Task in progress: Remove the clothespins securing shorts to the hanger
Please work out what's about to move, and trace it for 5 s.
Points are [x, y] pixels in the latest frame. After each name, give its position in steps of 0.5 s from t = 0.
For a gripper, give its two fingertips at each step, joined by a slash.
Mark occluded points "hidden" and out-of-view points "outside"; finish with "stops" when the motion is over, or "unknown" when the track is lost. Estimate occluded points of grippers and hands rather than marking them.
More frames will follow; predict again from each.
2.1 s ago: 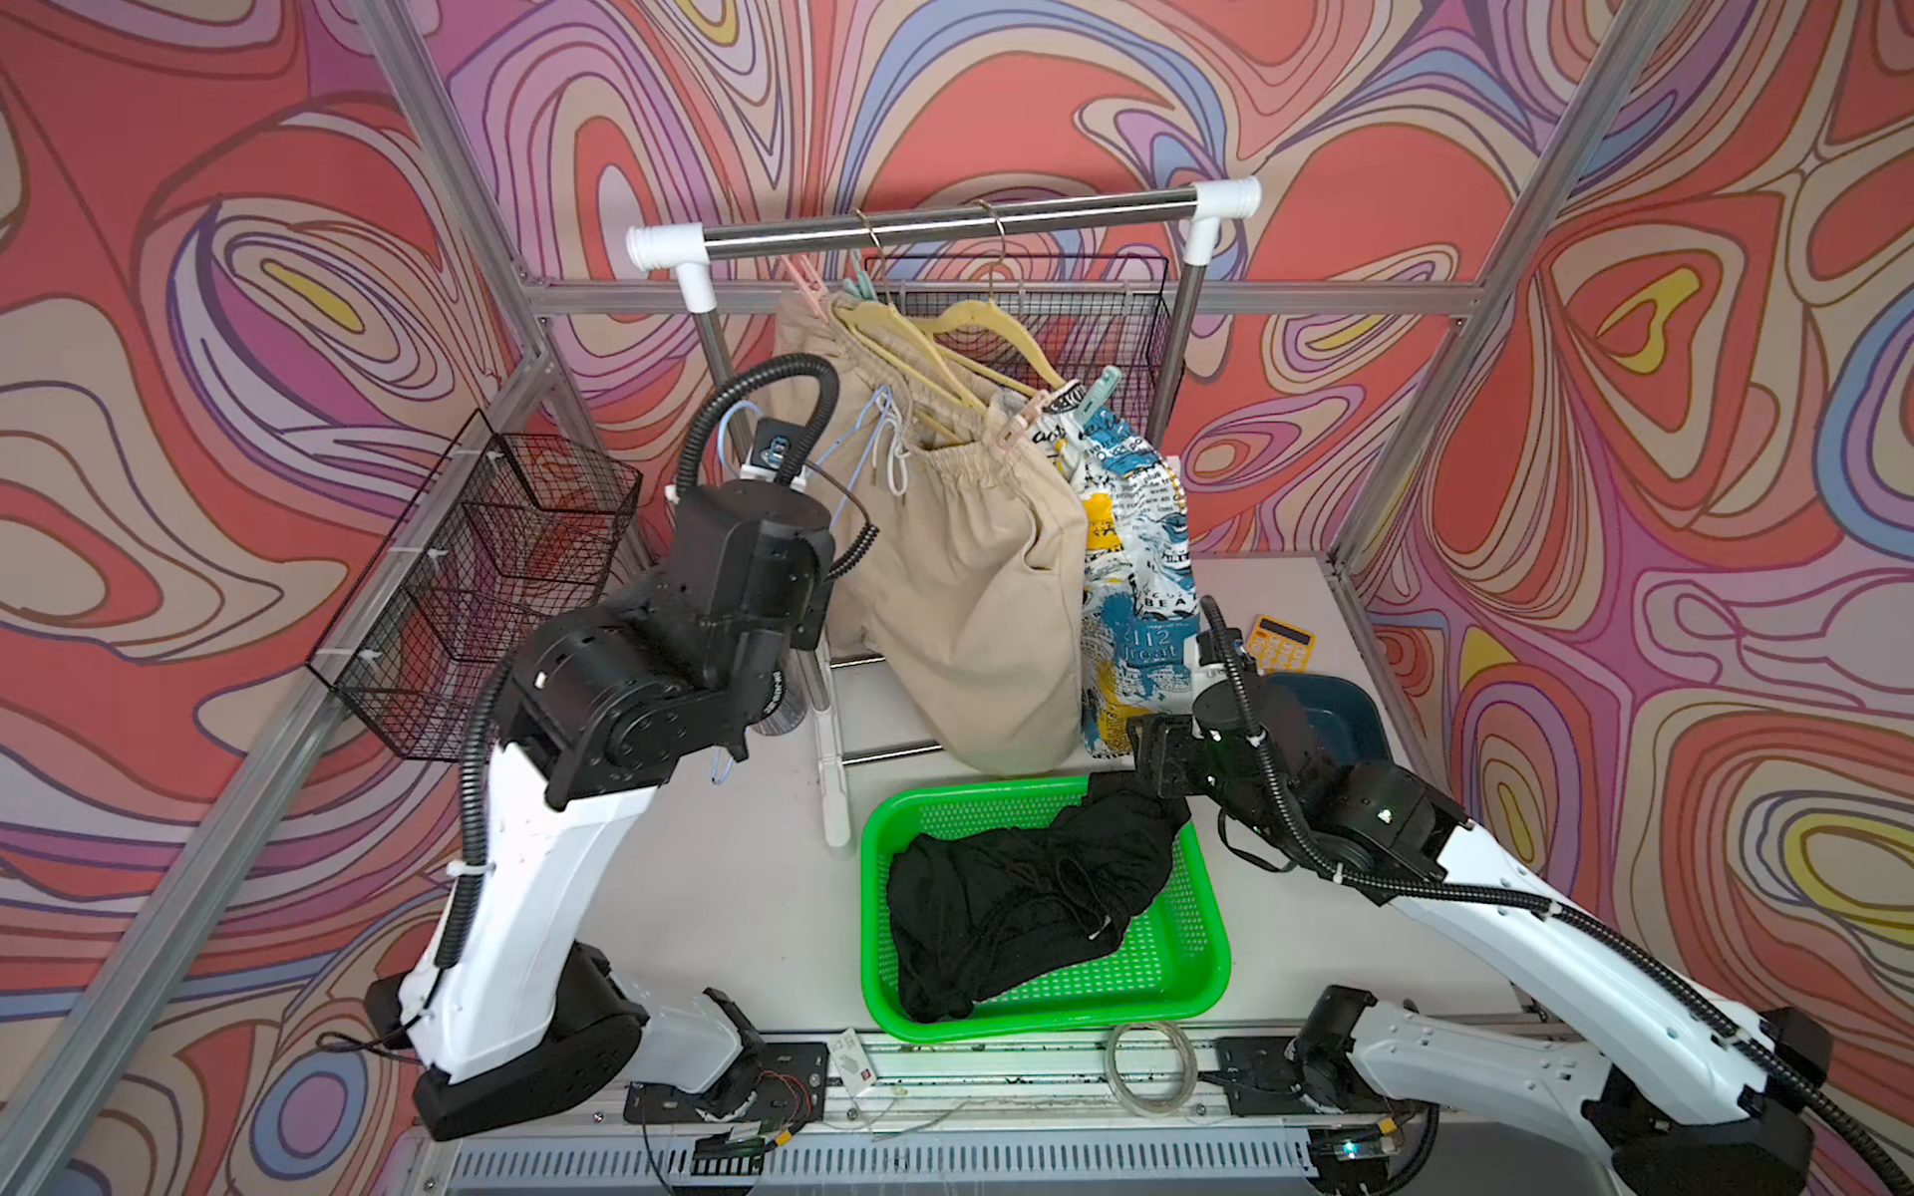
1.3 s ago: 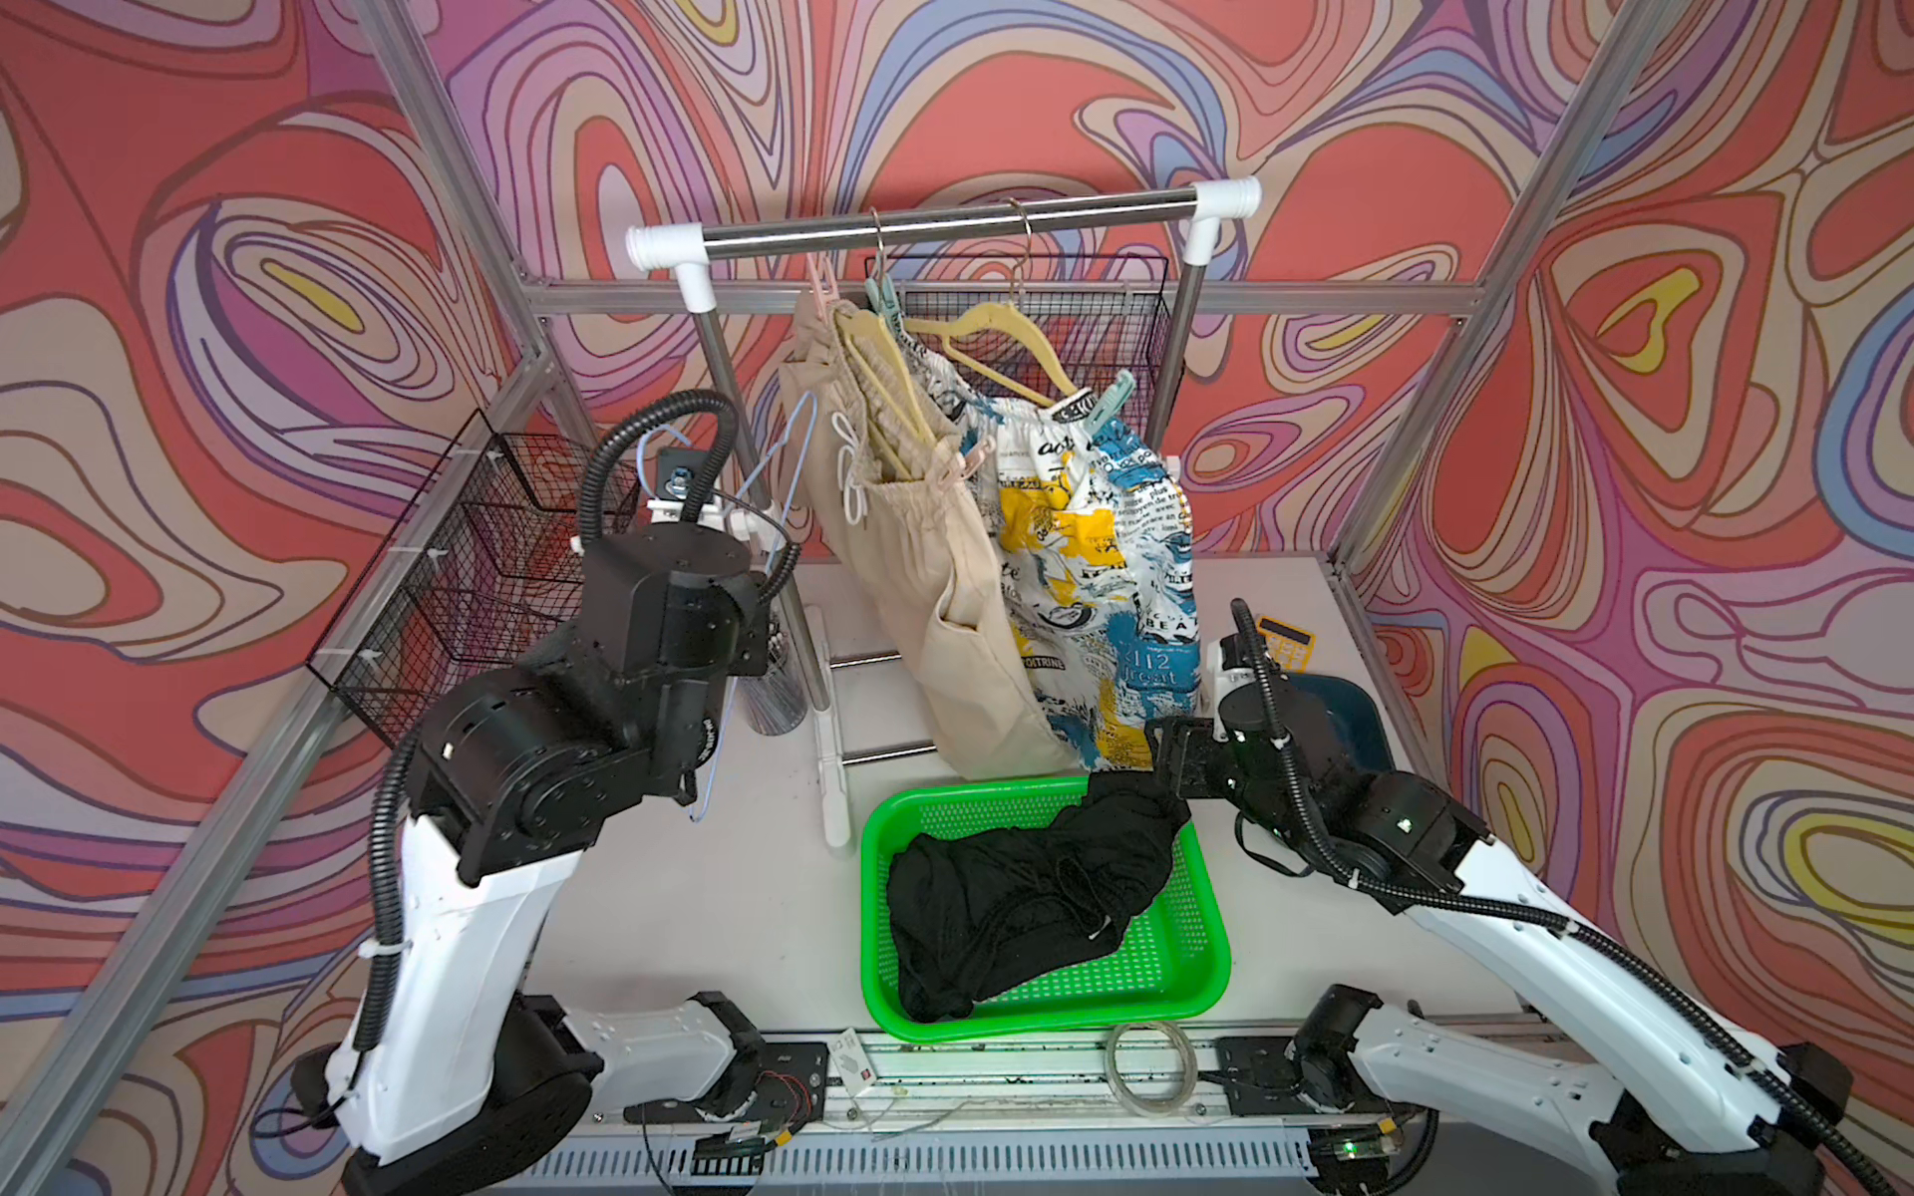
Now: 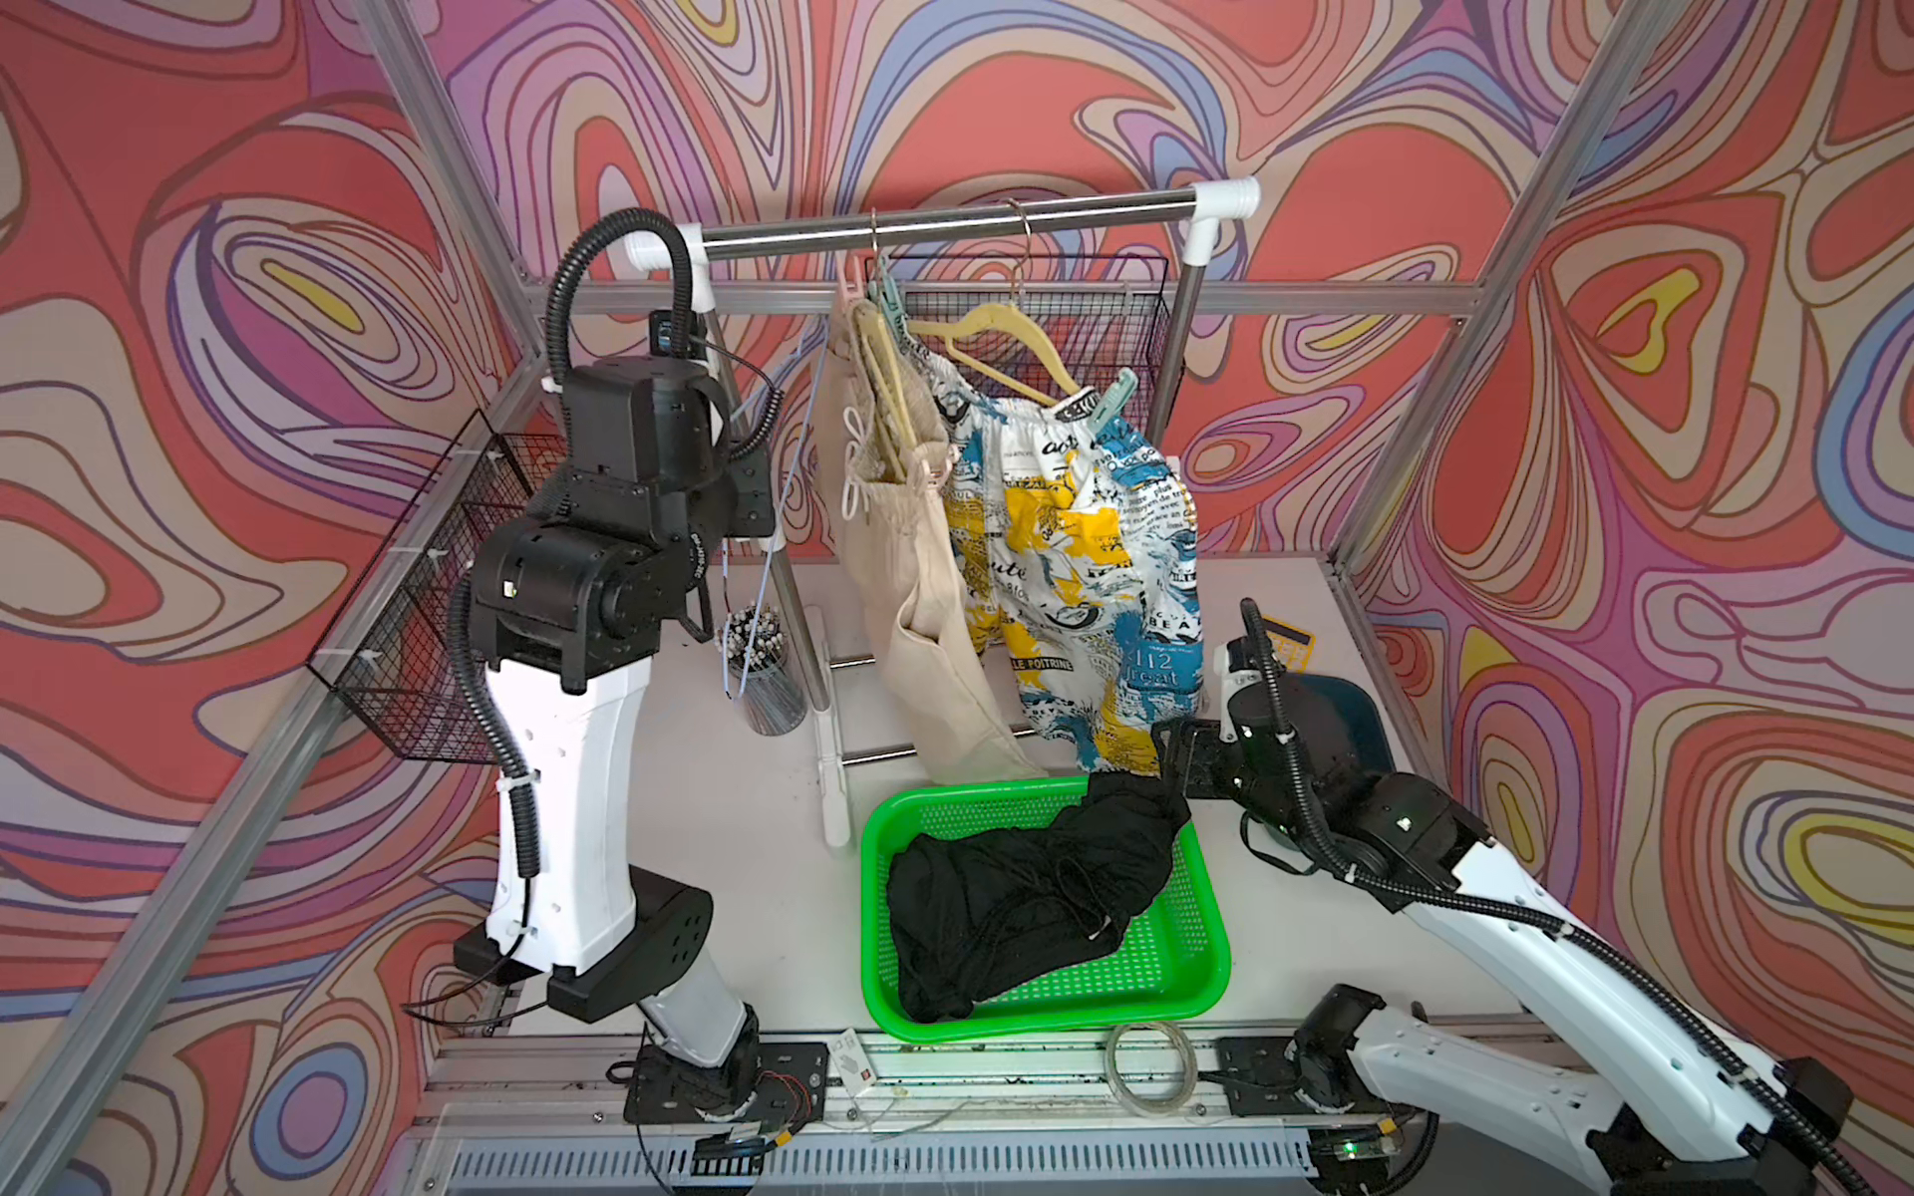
light blue wire hanger: [754, 484] [771, 458] [790, 434] [766, 446] [774, 411] [766, 396] [766, 407] [769, 422] stops
pale pink clothespin: [912, 460] [912, 460] [912, 460] [910, 460] [917, 460] [947, 453] [954, 448] [955, 448] [957, 448] [960, 447] [976, 441]
robot's left gripper: [723, 454]/[724, 454] [773, 416]/[774, 417] [797, 397]/[799, 397] [751, 399]/[752, 400] [770, 354]/[771, 354] [756, 332]/[757, 332] [757, 355]/[759, 355] [739, 380]/[782, 378] [650, 378]/[730, 373] [740, 452]/[798, 444] [908, 503]/[962, 513]
robot's right gripper: [1155, 728]/[1211, 731] [1154, 727]/[1208, 730] [1150, 730]/[1204, 734] [1143, 729]/[1194, 734] [1142, 728]/[1194, 732] [1146, 725]/[1198, 730] [1147, 725]/[1198, 730] [1144, 726]/[1194, 732] [1143, 727]/[1193, 733] [1144, 704]/[1196, 708] [1135, 686]/[1187, 688]

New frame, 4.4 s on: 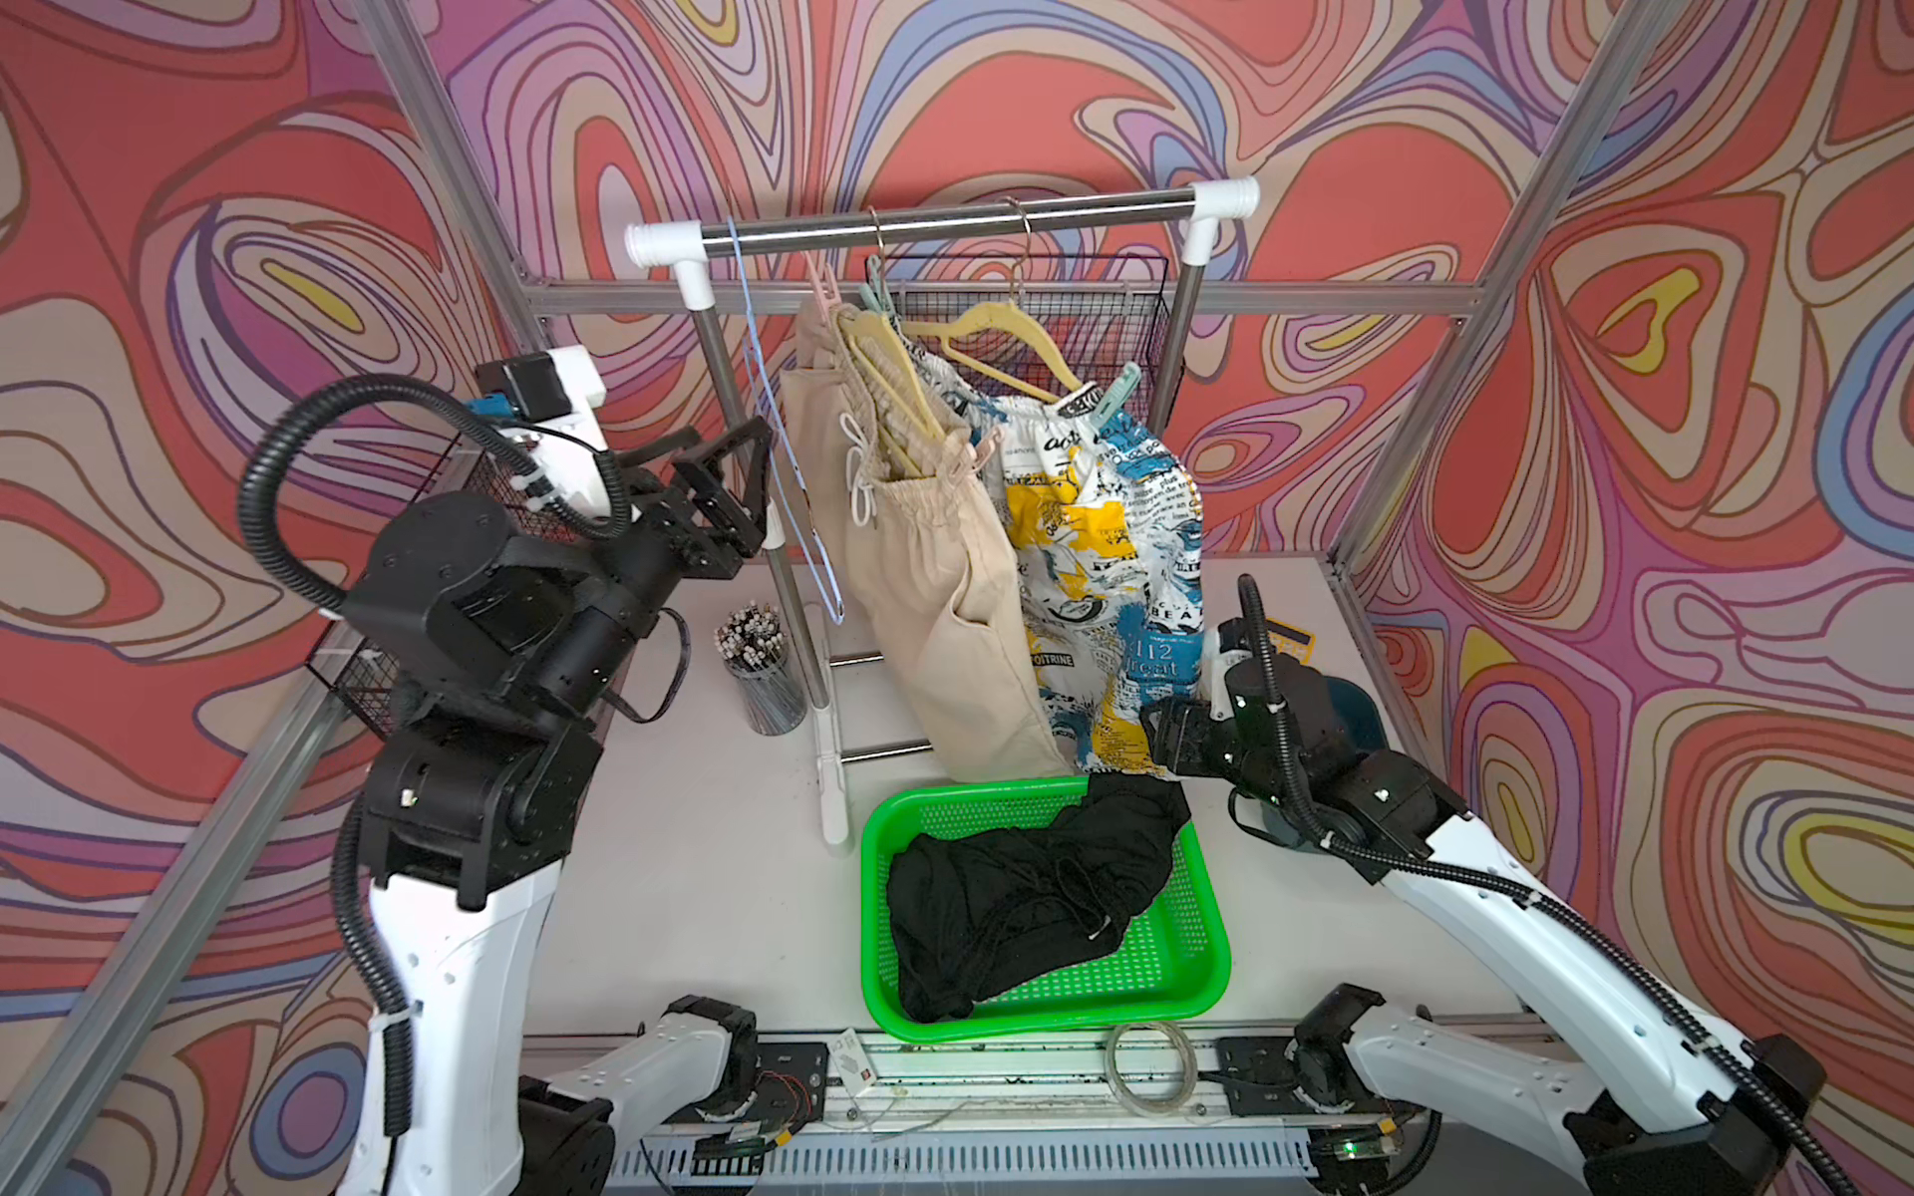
pale pink clothespin: [957, 448] [973, 442] [989, 436] [1011, 427] [1036, 416] [1046, 411] [1000, 430] [964, 445] [968, 443] [963, 446] hidden
robot's left gripper: [701, 431]/[766, 424] [887, 500]/[940, 509] [944, 537]/[1007, 545] [991, 512]/[1063, 527] [1025, 461]/[1104, 473] [1036, 470]/[1077, 479] [931, 489]/[950, 491] [897, 476]/[979, 484] [867, 393]/[951, 385] [836, 350]/[907, 328] [905, 378]/[966, 366]

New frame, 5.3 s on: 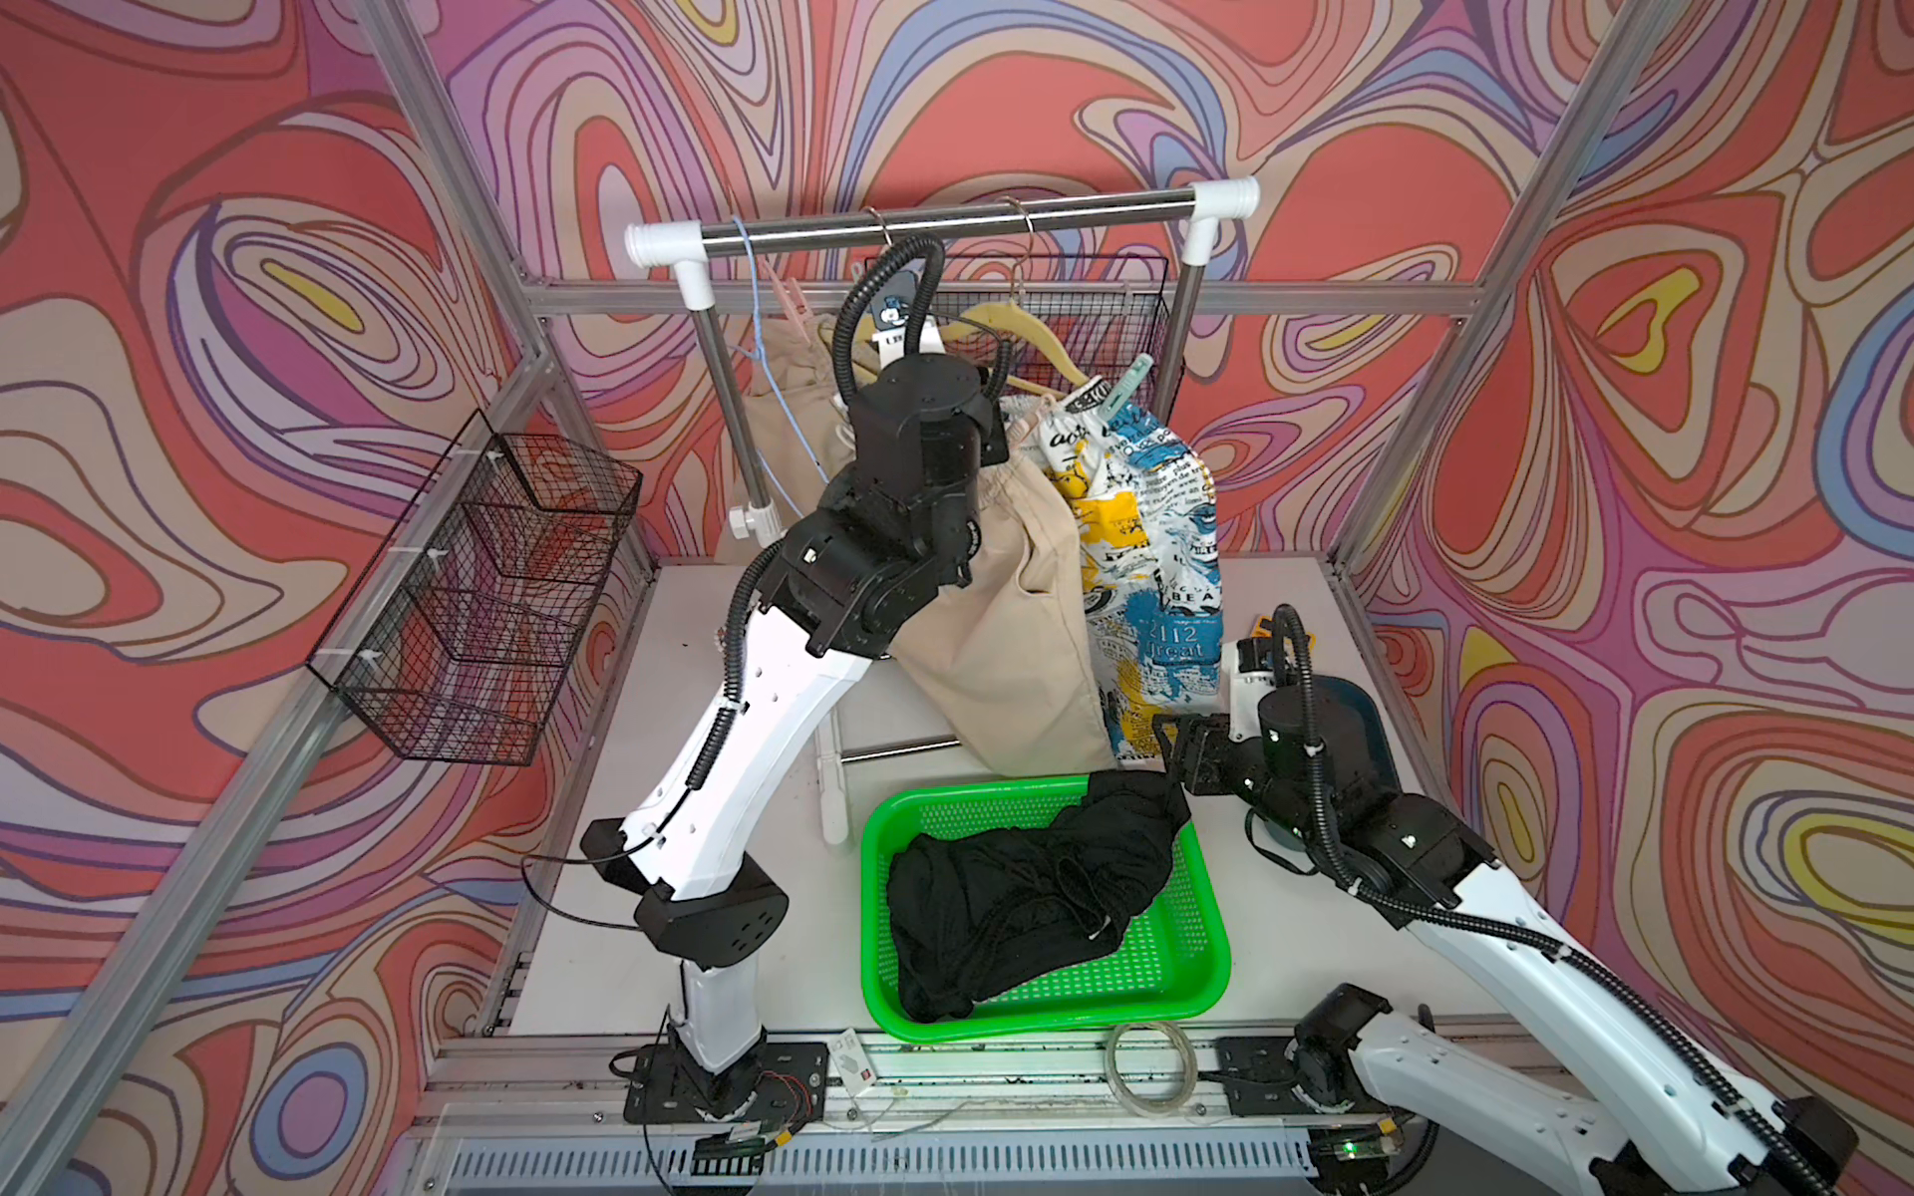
light blue wire hanger: [784, 422] [795, 413] [795, 407] hidden hidden hidden hidden [817, 457] [816, 448] [796, 445] [797, 443]
beige shorts: [945, 544] [945, 544] [945, 544] [895, 561] [858, 574] [871, 571] [884, 569] [896, 567] [892, 566] [874, 568] [868, 563]
yellow hanger of the beige shorts: [891, 356] [891, 353] [894, 353] [851, 356] [817, 360] stops
pale pink clothespin: [1038, 419] [1047, 407] [1053, 401] hidden hidden hidden hidden [908, 448] [894, 450] hidden hidden
patterned shorts: [1104, 553] [1110, 547] [1110, 547] [1063, 552] [1029, 556] [1043, 554] [1057, 551] [1069, 549] [1064, 547] stops
robot's left gripper: [905, 370]/[961, 358] [903, 344]/[955, 329] [916, 346]/[940, 341] [851, 360]/[853, 359] [814, 367]/[816, 367] [828, 360]/[830, 360] [799, 353]/[816, 349] [822, 359]/[856, 346] [836, 352]/[855, 345] [823, 363]/[838, 359] [829, 377]/[830, 377]
robot's right gripper: [1156, 719]/[1208, 720] [1154, 721]/[1207, 721] [1153, 723]/[1205, 724] [1153, 723]/[1206, 724] [1149, 723]/[1201, 724] [1149, 722]/[1201, 724] [1148, 720]/[1200, 721] [1147, 719]/[1199, 720] [1129, 719]/[1178, 719] [1024, 622]/[1057, 601] [894, 642]/[926, 613]

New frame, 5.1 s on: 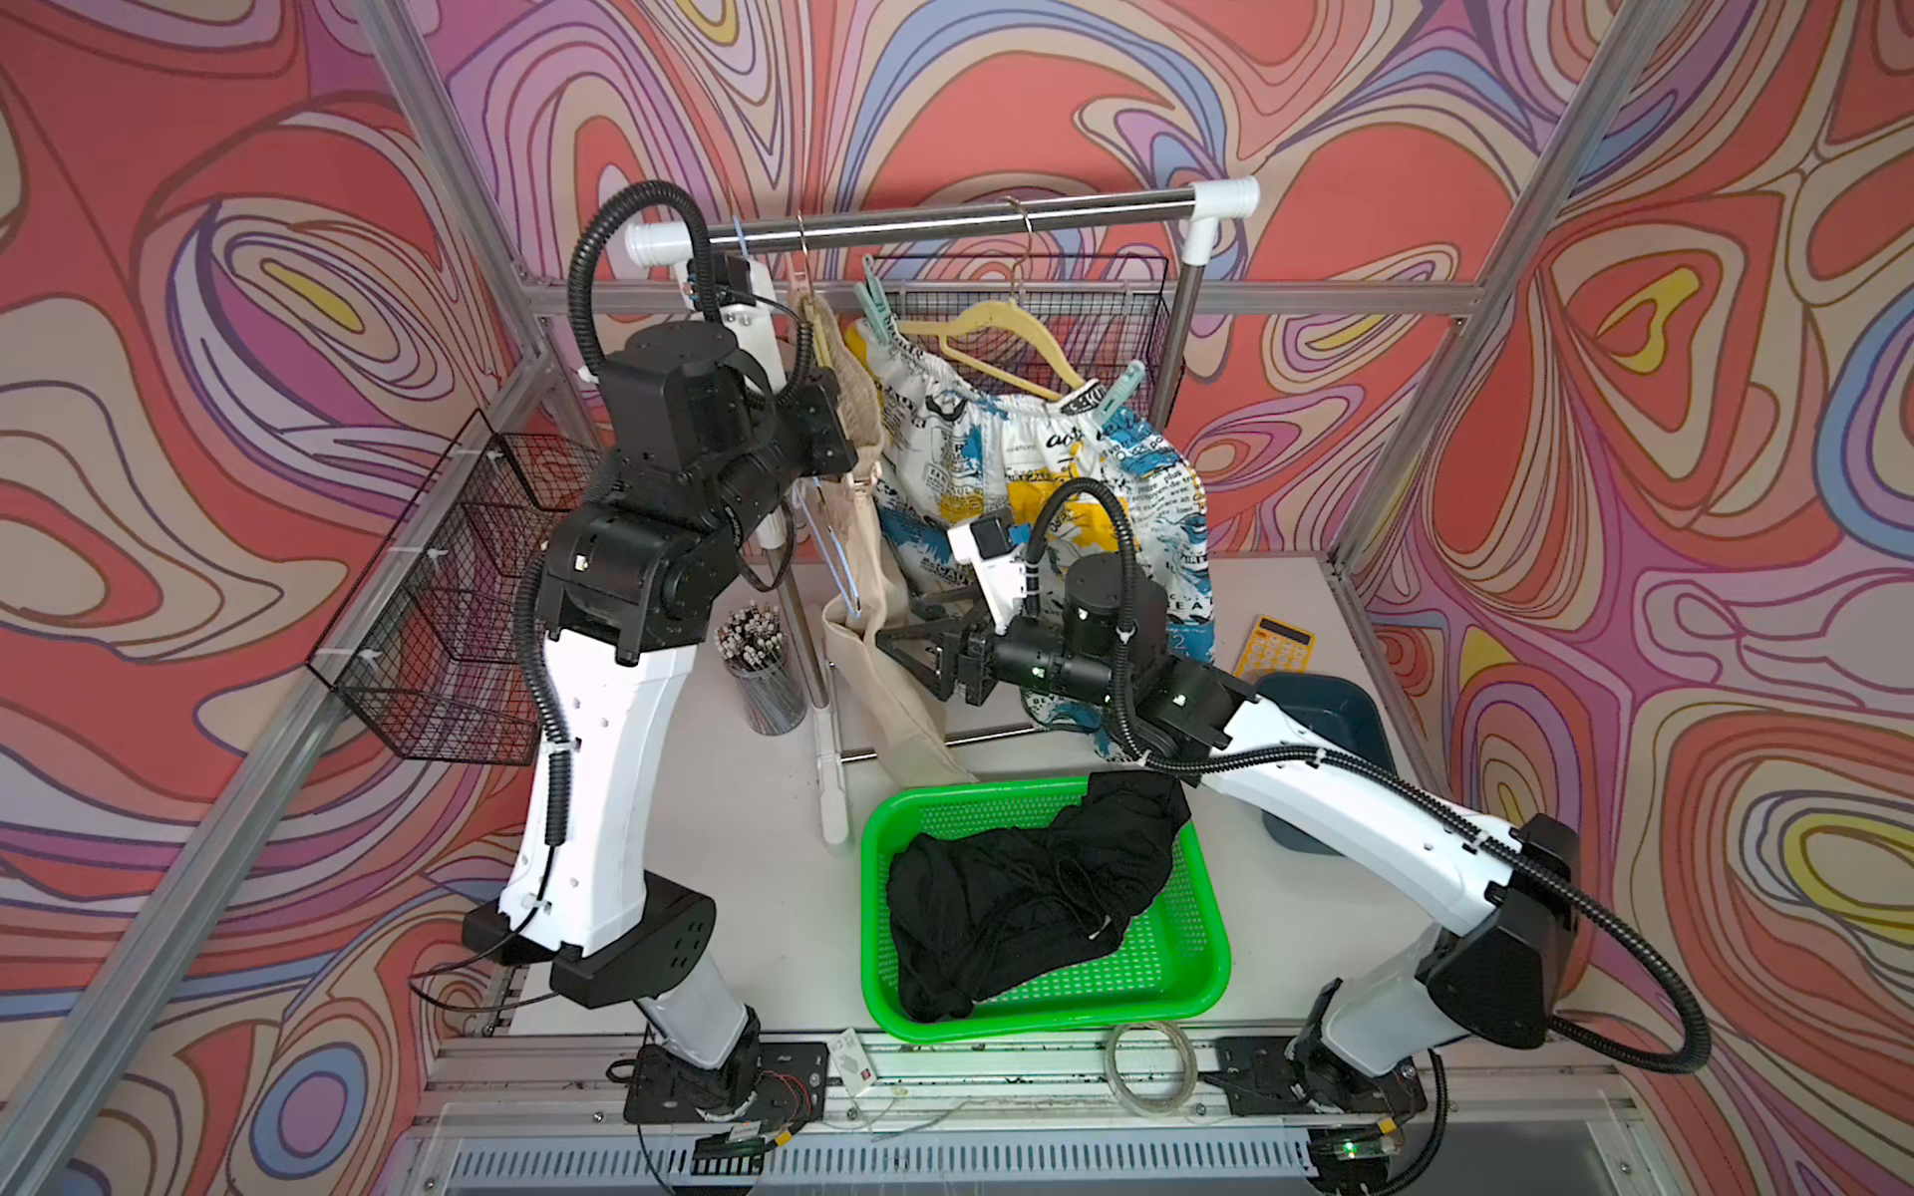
light blue wire hanger: [799, 443] [766, 443] stops
beige shorts: [867, 562] [849, 550] [850, 547] [852, 534] [852, 524] [849, 527] [830, 573] [806, 617] [800, 564] [863, 570] [906, 603]
yellow hanger of the beige shorts: [819, 368] [819, 365] [820, 363] [822, 356] [824, 349] [815, 350] [787, 419] [749, 500] [698, 457] [732, 462] [734, 516]
pink clothespin: [799, 281] [828, 269] [831, 260] [842, 239] [845, 218] [838, 200] [831, 261] [820, 328] [790, 219] [866, 204] [903, 235]
pale pink clothespin: hidden hidden hidden hidden [799, 496] [772, 516] [709, 616] [641, 734] [600, 740] [621, 750] [617, 812]
patterned shorts: [1050, 547] [1044, 541] [1052, 540] [1061, 534] [1068, 529] [1065, 530] [1087, 535] [1116, 538] [1091, 538] stops
robot's left gripper: [828, 379]/[831, 378] [808, 388]/[850, 382] [807, 389]/[846, 385] [821, 389]/[822, 389] [827, 390]/[831, 390] [808, 368]/[813, 368] [753, 471]/[757, 471] [724, 584]/[728, 585] [664, 542]/[669, 544] [751, 500]/[754, 502] [721, 607]/[722, 611]
robot's right gripper: [879, 638]/[911, 608] [823, 637]/[857, 607] [806, 635]/[840, 605] [803, 642]/[837, 612] [834, 655]/[870, 624] [926, 643]/[970, 609] [997, 625]/[1049, 596] [1029, 605]/[1082, 583] [1035, 611]/[1085, 595] [1091, 609]/[1141, 603] [1136, 592]/[1185, 594]

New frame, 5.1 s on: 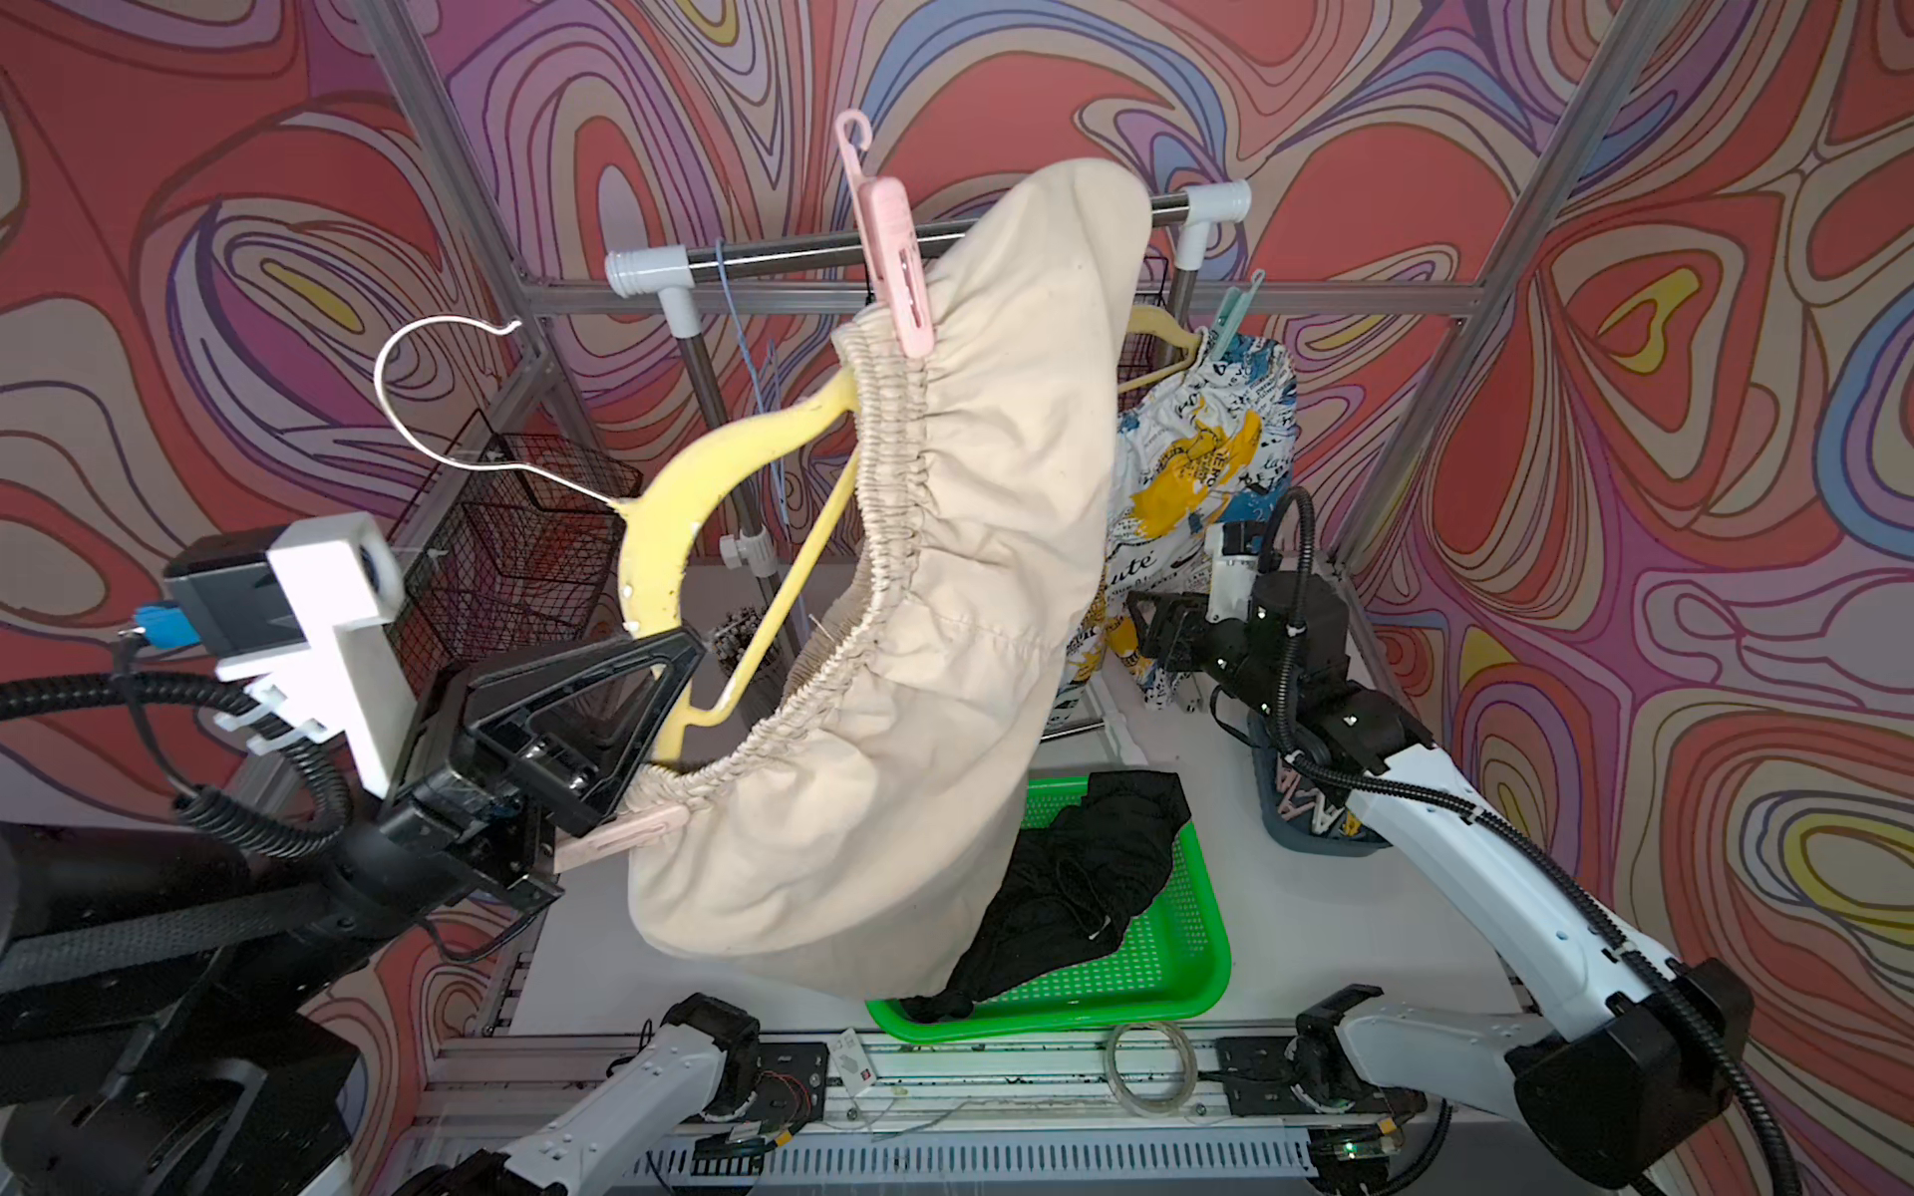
light blue wire hanger: [763, 437] [768, 437] [776, 437] [785, 441] [803, 454] [817, 461] stops
beige shorts: [903, 613] [927, 643] [1002, 668] [1029, 666] [1013, 759] [1008, 835] [1009, 870] stops
yellow hanger of the beige shorts: [718, 538] [716, 548] [872, 490] [953, 514] [975, 631] [994, 716] [1002, 760] stops
pink clothespin: [891, 248] [882, 270] [1022, 287] [1129, 352] [1141, 523] [1133, 656] [1129, 718] [1128, 738] stops
pale pink clothespin: [604, 840] [611, 843] [742, 709] [793, 694] [779, 766] [803, 801] [825, 823] [838, 839] stops
robot's left gripper: [703, 622]/[704, 625] [554, 759]/[554, 766] [840, 550]/[842, 552] [900, 553]/[901, 556] [925, 670]/[927, 673] [947, 748]/[948, 750] [950, 795]/[950, 797] stops
robot's right gripper: [1131, 596]/[1179, 598] [1060, 595]/[1098, 598] [1064, 571]/[1104, 575] [1181, 560]/[1235, 566] [1230, 579]/[1293, 585] [1260, 591]/[1325, 592] [1189, 658]/[1237, 639] [1137, 699]/[1164, 676] [1139, 720]/[1154, 697] stops

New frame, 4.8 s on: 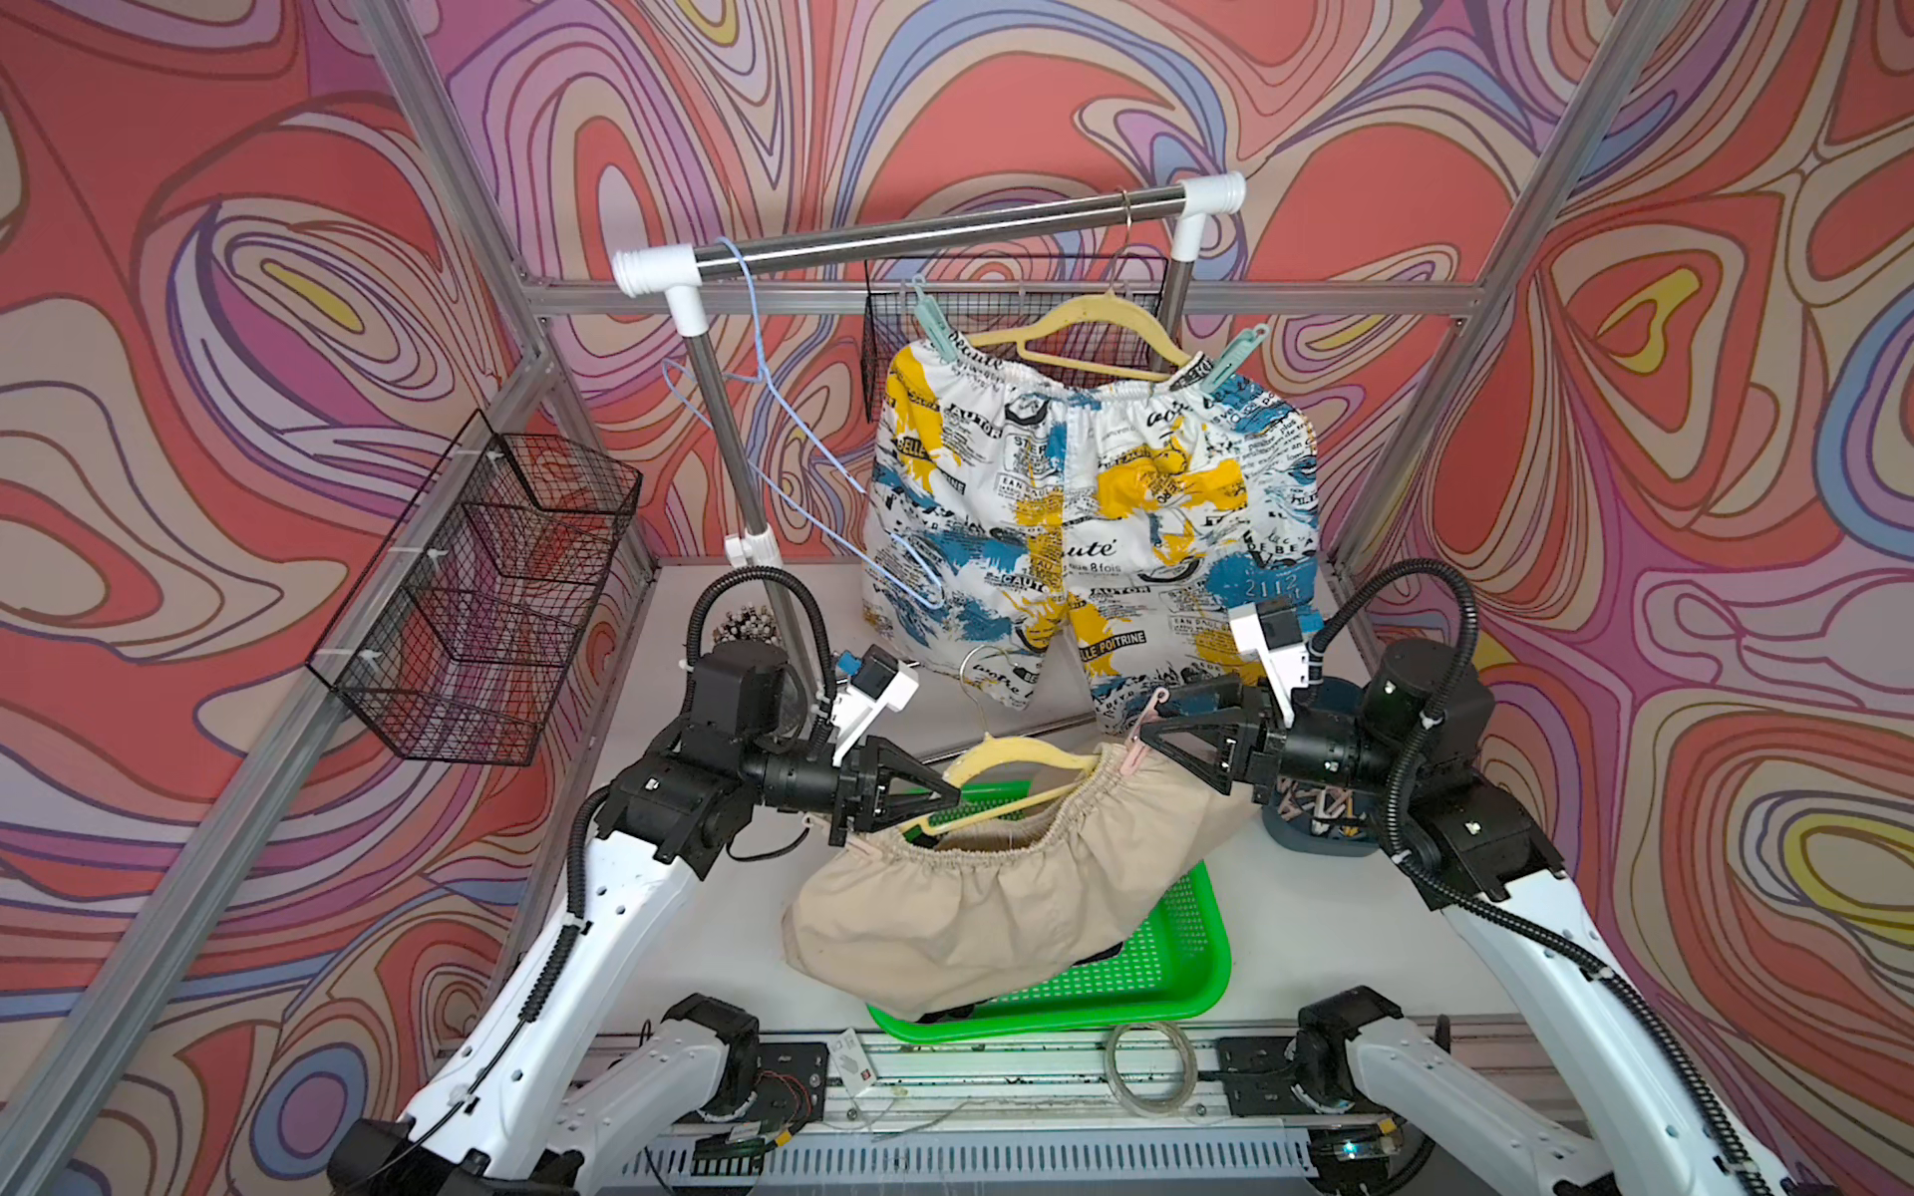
pink clothespin: [1133, 745] [1135, 745] [1137, 743] [1142, 729] [1184, 676] hidden hidden [1309, 783] stops
robot's right gripper: [1141, 728]/[1146, 704] [1138, 727]/[1141, 709] [1139, 719]/[1140, 714] [1141, 702]/[1142, 698] [1189, 648]/[1194, 645] [1301, 672]/[1309, 674] [1350, 754]/[1357, 758] [1322, 760]/[1340, 772] [1328, 733]/[1372, 762] [1349, 659]/[1388, 678] [1237, 655]/[1240, 630]

